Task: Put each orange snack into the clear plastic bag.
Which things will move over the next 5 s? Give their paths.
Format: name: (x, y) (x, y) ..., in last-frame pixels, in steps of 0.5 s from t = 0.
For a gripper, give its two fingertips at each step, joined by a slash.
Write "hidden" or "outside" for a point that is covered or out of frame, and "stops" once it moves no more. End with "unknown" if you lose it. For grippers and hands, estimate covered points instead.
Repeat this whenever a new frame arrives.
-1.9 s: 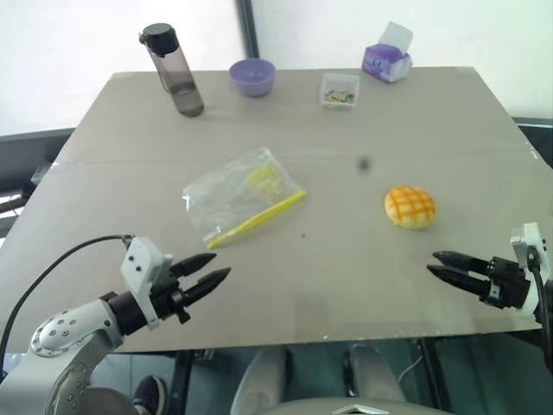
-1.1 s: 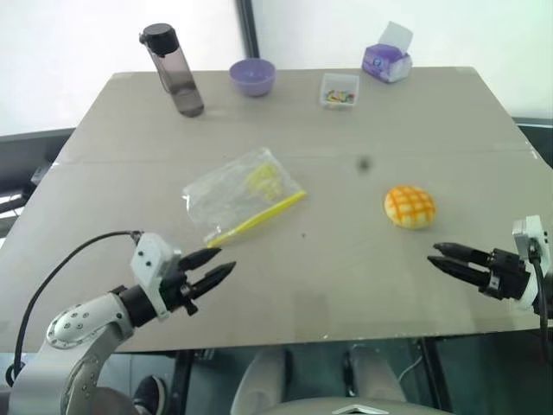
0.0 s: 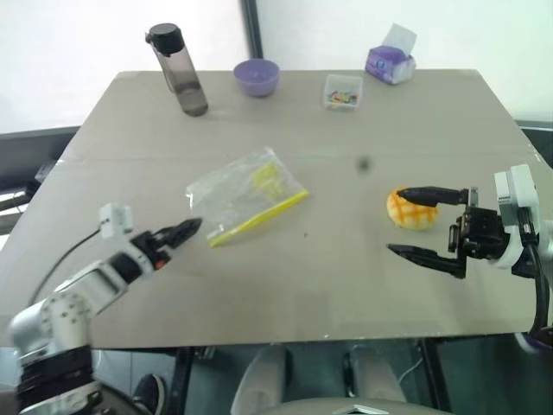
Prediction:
clear plastic bag with yellow zipper: (245, 195) (274, 187) (300, 189) (293, 194) (288, 201) (289, 206) (288, 207) (297, 189) (311, 163) (296, 157) (303, 155)
orange crosshatched bun: (412, 207) (416, 209) (412, 207) (409, 206) (408, 205) (408, 205) (408, 205) (407, 202) (406, 201) (404, 199) (401, 199)
left gripper: (202, 218)/(199, 226) (257, 192)/(253, 199) (280, 202)/(276, 207) (283, 203)/(280, 208) (286, 204)/(284, 209) (288, 207)/(286, 211) (289, 211)/(287, 215) (281, 202)/(277, 208) (281, 176)/(292, 188) (294, 168)/(302, 184) (289, 168)/(297, 179)
right gripper: (397, 193)/(387, 246) (387, 188)/(377, 242) (375, 198)/(360, 245) (356, 186)/(346, 216) (340, 182)/(336, 195) (334, 194)/(334, 206) (329, 196)/(332, 208) (340, 168)/(344, 177) (335, 154)/(337, 159) (325, 156)/(327, 161) (321, 154)/(322, 159)

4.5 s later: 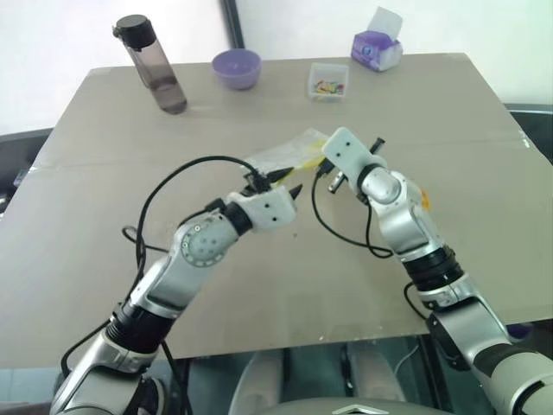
clear plastic bag with yellow zipper: (296, 157) (303, 155) (310, 152) (313, 150) (313, 149) (310, 150) (310, 151) (311, 151) (311, 150) (310, 154) (307, 154)
left gripper: (294, 168)/(302, 184) (289, 168)/(297, 179) (284, 168)/(291, 175) (285, 166)/(291, 172) (288, 168)/(292, 171) (291, 168)/(294, 171) stops
right gripper: (325, 156)/(327, 161) (321, 154)/(322, 159) (317, 153)/(318, 158) (311, 154)/(311, 160) (305, 158)/(304, 164) (324, 159)/(320, 166) (339, 159)/(332, 166) (333, 160)/(327, 166) (328, 158)/(322, 163) (319, 162)/(315, 167) (321, 166)/(317, 171)

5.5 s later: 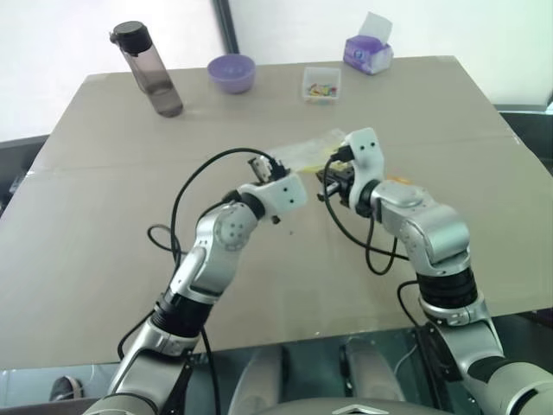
clear plastic bag with yellow zipper: (312, 155) (313, 154) (316, 161) (317, 166) (313, 167) (309, 168) (312, 154) (313, 153) (312, 154) (311, 155) (304, 163)
orange crosshatched bun: (397, 198) hidden (397, 198) (397, 198) (397, 198) (397, 198) (402, 200) (401, 201) (400, 198) (354, 179) (341, 178)
left gripper: (292, 170)/(296, 174) (294, 173)/(297, 177) (303, 180)/(306, 184) (307, 182)/(310, 186) (303, 178)/(306, 182) (300, 174)/(302, 177) (290, 169)/(293, 173) (289, 170)/(292, 173) (287, 172)/(290, 176) (287, 172)/(290, 176) (314, 184)/(316, 188)
right gripper: (320, 169)/(316, 175) (325, 165)/(321, 169) (320, 172)/(316, 177) (328, 175)/(321, 187) (333, 169)/(319, 191) (338, 162)/(317, 195) (408, 179)/(380, 200) (422, 193)/(394, 210) (411, 201)/(404, 207) (372, 182)/(367, 192) (357, 180)/(351, 188)

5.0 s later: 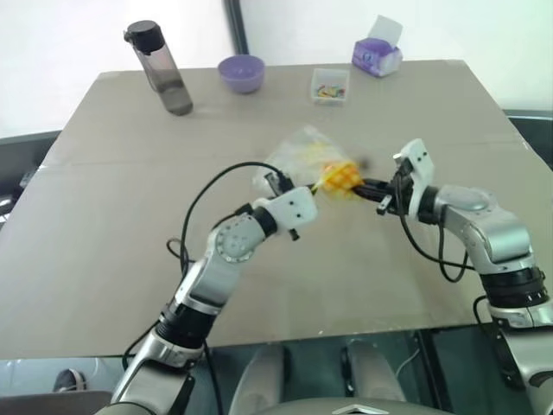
clear plastic bag with yellow zipper: (304, 163) (311, 149) (329, 158) (334, 165) (337, 165) (333, 168) (329, 171) (330, 171) (329, 172) (328, 175) (336, 177)
orange crosshatched bun: (341, 178) (349, 173) (364, 178) (366, 193) (369, 189) (370, 181) (360, 178) (351, 175) (343, 173) (336, 172) (338, 177)
left gripper: (314, 184)/(316, 188) (314, 194)/(317, 198) (313, 190)/(316, 195) (307, 182)/(309, 187) (308, 182)/(310, 186) (313, 185)/(315, 189) (318, 187)/(320, 192) (324, 190)/(327, 194) (328, 191)/(331, 195) (328, 191)/(331, 195) (324, 188)/(327, 193)
right gripper: (357, 180)/(351, 188) (365, 174)/(359, 183) (382, 178)/(376, 187) (389, 190)/(381, 201) (390, 188)/(382, 198) (389, 180)/(382, 189) (377, 180)/(371, 187) (369, 176)/(363, 183) (361, 175)/(354, 182) (354, 174)/(347, 185) (367, 187)/(355, 201)

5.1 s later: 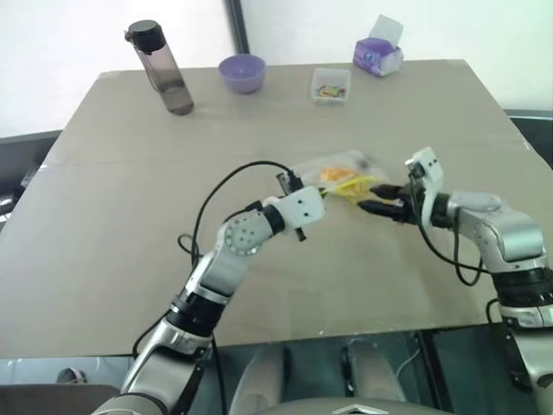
clear plastic bag with yellow zipper: (338, 177) (340, 178) (341, 178) (347, 172) (356, 152) (359, 162) (359, 165) (357, 165) (358, 166) (358, 166) (332, 158)
orange crosshatched bun: (338, 178) (337, 178) (341, 179) (343, 172) (348, 162) (347, 176) (345, 177) (343, 177) (343, 178) (343, 178) (324, 170)
left gripper: (323, 188)/(326, 192) (319, 182)/(321, 187) (317, 182)/(320, 187) (313, 168)/(315, 172) (313, 124)/(315, 129) (318, 126)/(321, 131) (319, 129)/(321, 134) (316, 131)/(318, 136) (319, 129)/(321, 134) (318, 129)/(321, 134) (294, 123)/(298, 128)
right gripper: (370, 189)/(357, 204) (415, 201)/(402, 221) (393, 184)/(383, 203) (397, 173)/(392, 182) (418, 139)/(409, 154) (393, 139)/(386, 158) (362, 123)/(356, 145) (329, 121)/(325, 144) (326, 121)/(321, 144) (324, 123)/(320, 143) (326, 129)/(325, 137)

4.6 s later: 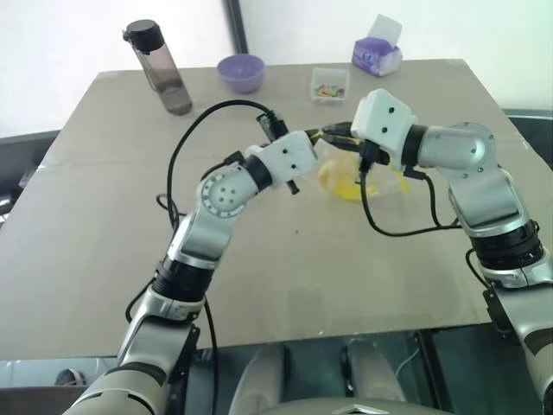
clear plastic bag with yellow zipper: (358, 166) (326, 155) (293, 145) (302, 147) (324, 154) (338, 159) stops
orange crosshatched bun: (343, 178) (319, 168) (295, 158) (302, 160) (318, 164) (330, 169) stops
left gripper: (318, 129)/(321, 134) (289, 122)/(292, 127) (259, 115)/(263, 119) (276, 117)/(280, 122) (299, 121)/(301, 127) (312, 124)/(313, 130) (311, 125)/(313, 131) stops

